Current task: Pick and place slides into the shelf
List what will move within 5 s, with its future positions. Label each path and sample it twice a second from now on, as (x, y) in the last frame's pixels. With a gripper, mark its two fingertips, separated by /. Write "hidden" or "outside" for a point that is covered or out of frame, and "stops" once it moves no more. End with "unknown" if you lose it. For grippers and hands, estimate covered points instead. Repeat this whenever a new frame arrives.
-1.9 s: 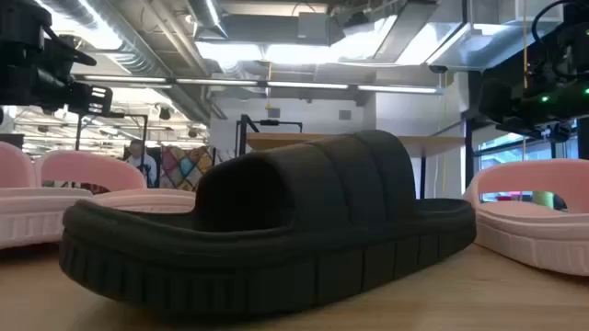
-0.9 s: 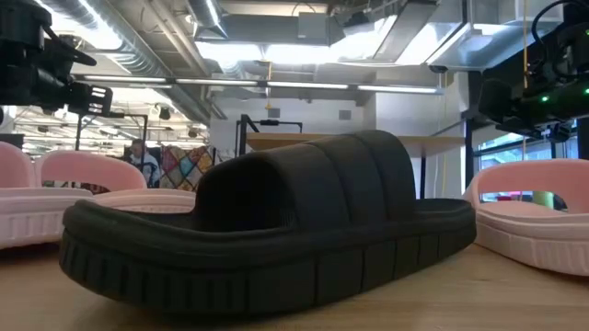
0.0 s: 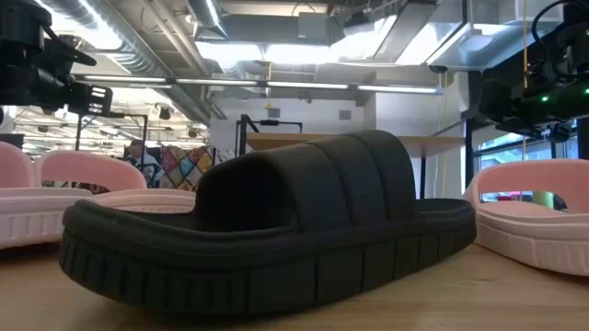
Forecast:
robot's right gripper: (477, 119)/(496, 126) (477, 119)/(496, 126) (477, 119)/(496, 126) (477, 118)/(496, 126) (478, 116)/(496, 125) (480, 43)/(495, 49) (454, 8)/(464, 14) (428, 6)/(429, 14) (425, 19)/(422, 28) (379, 37)/(378, 48) (375, 70)/(374, 81)

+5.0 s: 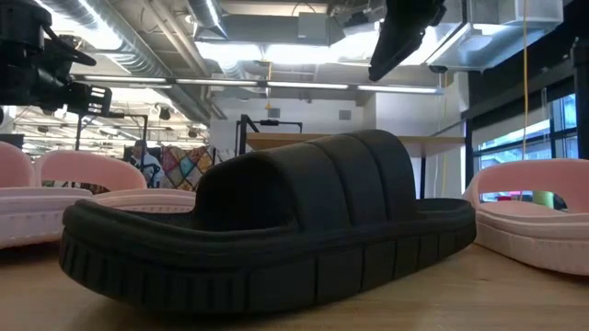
pink slide: hidden hidden hidden hidden hidden hidden hidden hidden hidden (489, 78) (425, 136)
robot's right gripper: (375, 70)/(374, 81) (442, 51)/(436, 72) outside outside outside outside outside outside outside (452, 87)/(452, 87) (412, 127)/(412, 127)

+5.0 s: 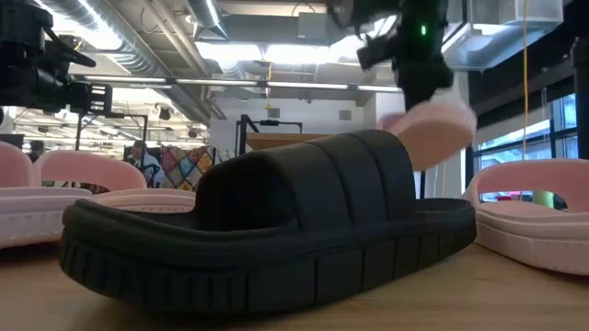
pink slide: (425, 136) (449, 174) (461, 198) (448, 200) (446, 200) (445, 200) (445, 200) (445, 200) (445, 200) (445, 200) (439, 200)
pink slide: (545, 217) (546, 215) (546, 212) (545, 216) (545, 216) (545, 216) (545, 216) (543, 210) (534, 215) stops
robot's right gripper: (412, 127)/(412, 127) (437, 167)/(437, 166) (443, 184)/(443, 183) (441, 185)/(441, 180) (433, 182)/(432, 177) (436, 174)/(436, 161) (456, 161)/(451, 153) (482, 203)/(476, 194) (501, 218)/(496, 211) (494, 215)/(493, 214) (470, 206)/(470, 206)

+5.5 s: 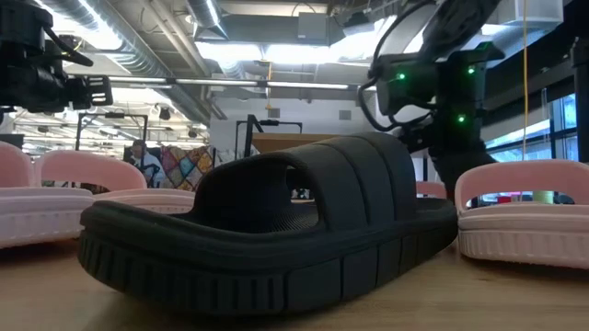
robot's right gripper: (451, 205)/(451, 205) (451, 206)/(451, 205) (455, 200)/(455, 200) (457, 201)/(454, 198) (465, 206)/(456, 194) (426, 133)/(432, 136) (478, 103)/(487, 111) (565, 134)/(550, 133) (581, 158)/(565, 151) outside/(575, 154) (582, 162)/(551, 150)

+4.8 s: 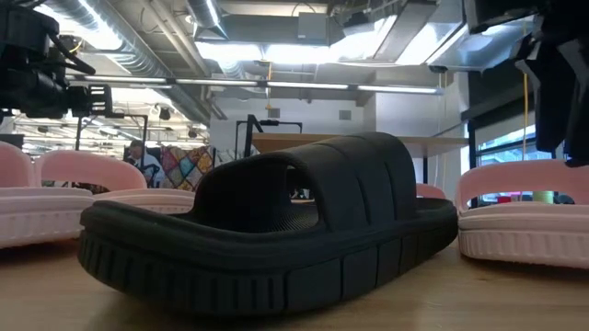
pink slide: (530, 213) (530, 213) (530, 213) (511, 177) (493, 140) (459, 149) (422, 185) (409, 201) stops
robot's right gripper: (583, 162)/(550, 151) (563, 167)/(536, 153) (554, 193)/(537, 175) (554, 169)/(553, 167) (486, 116)/(485, 115) (429, 147)/(429, 146) (404, 176)/(404, 175) (401, 188)/(401, 187) (401, 192)/(401, 186) (391, 189)/(391, 184) (402, 190)/(401, 185)

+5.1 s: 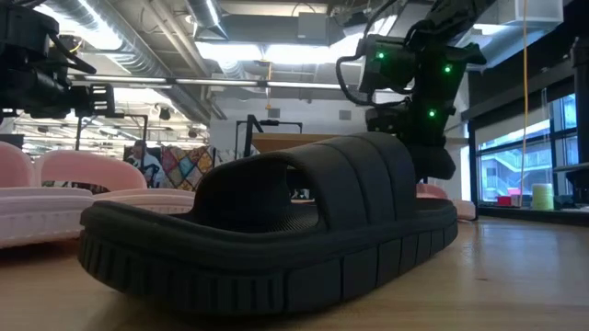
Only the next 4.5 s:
robot's right gripper: (404, 191)/(403, 186) (405, 193)/(404, 186) (399, 184)/(397, 172) (387, 144)/(386, 142) (427, 194)/(417, 189) (423, 212)/(417, 207) (411, 207)/(409, 204) (404, 205)/(403, 204) stops

